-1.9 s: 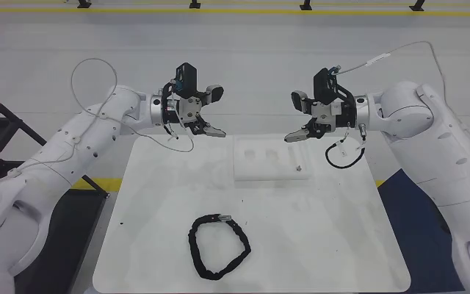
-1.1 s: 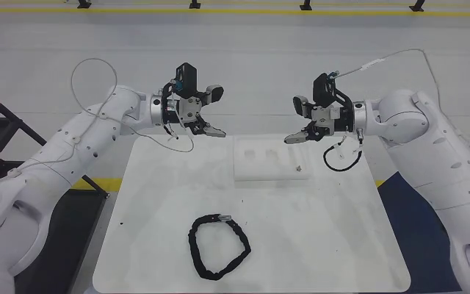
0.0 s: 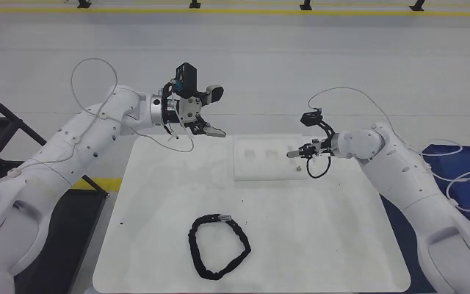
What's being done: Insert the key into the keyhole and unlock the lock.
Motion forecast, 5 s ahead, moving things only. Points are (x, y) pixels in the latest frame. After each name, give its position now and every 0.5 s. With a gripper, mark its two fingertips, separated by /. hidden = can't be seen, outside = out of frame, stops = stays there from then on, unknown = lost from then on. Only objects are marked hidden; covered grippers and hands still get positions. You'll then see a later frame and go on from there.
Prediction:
small metal key: (298, 168) (298, 168) (298, 168) (298, 168) (297, 168) (296, 167) (294, 165) (289, 157) (284, 149) (289, 148) (296, 147)
robot's right gripper: (287, 156)/(312, 148) (284, 160)/(311, 155) (283, 162)/(311, 156) (280, 171)/(311, 162) (291, 170)/(303, 168) (295, 170)/(299, 170) (297, 165)/(297, 165) (284, 157)/(284, 157) (281, 151)/(282, 151) (307, 149)/(307, 149) (307, 149)/(307, 149)

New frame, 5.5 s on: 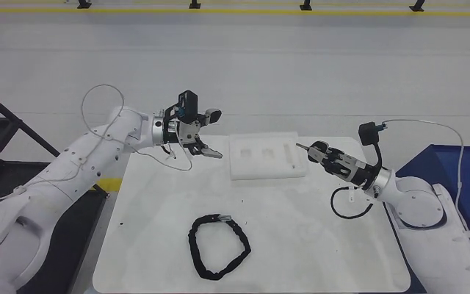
small metal key: (304, 147) (304, 147) (304, 147) (304, 147) (304, 147) (304, 147) (304, 147) (303, 150) (295, 163) (291, 174) (290, 180)
black chain lock: (219, 245) (219, 245) (219, 245) (219, 245) (219, 245) (219, 245) (219, 245) (221, 241) (228, 224) (239, 208) (248, 197)
robot's left gripper: (221, 112)/(222, 158) (229, 159)/(219, 204) (225, 185)/(213, 226) (225, 185)/(213, 226) (225, 197)/(215, 237) (226, 203)/(215, 243) (229, 212)/(223, 234) (232, 214)/(232, 216) (238, 199)/(238, 200) (247, 190)/(247, 192) (258, 183)/(258, 184)
robot's right gripper: (307, 149)/(307, 149) (307, 149)/(307, 149) (307, 149)/(307, 149) (307, 149)/(307, 149) (307, 149)/(307, 149) (307, 149)/(307, 149) (307, 149)/(307, 149) (307, 149)/(307, 149) (303, 154)/(304, 154) (291, 182)/(291, 181) (293, 181)/(294, 181)

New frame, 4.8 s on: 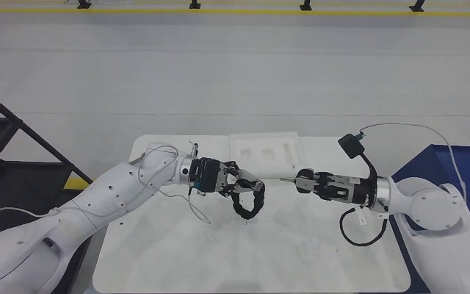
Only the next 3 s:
small metal key: (290, 180) (290, 180) (276, 192) (277, 185) stops
robot's right gripper: (294, 181)/(294, 181) (293, 181)/(293, 181) (279, 192)/(279, 192) (279, 186)/(279, 186) (280, 185)/(281, 185) (279, 187)/(280, 187) (277, 190)/(278, 189)

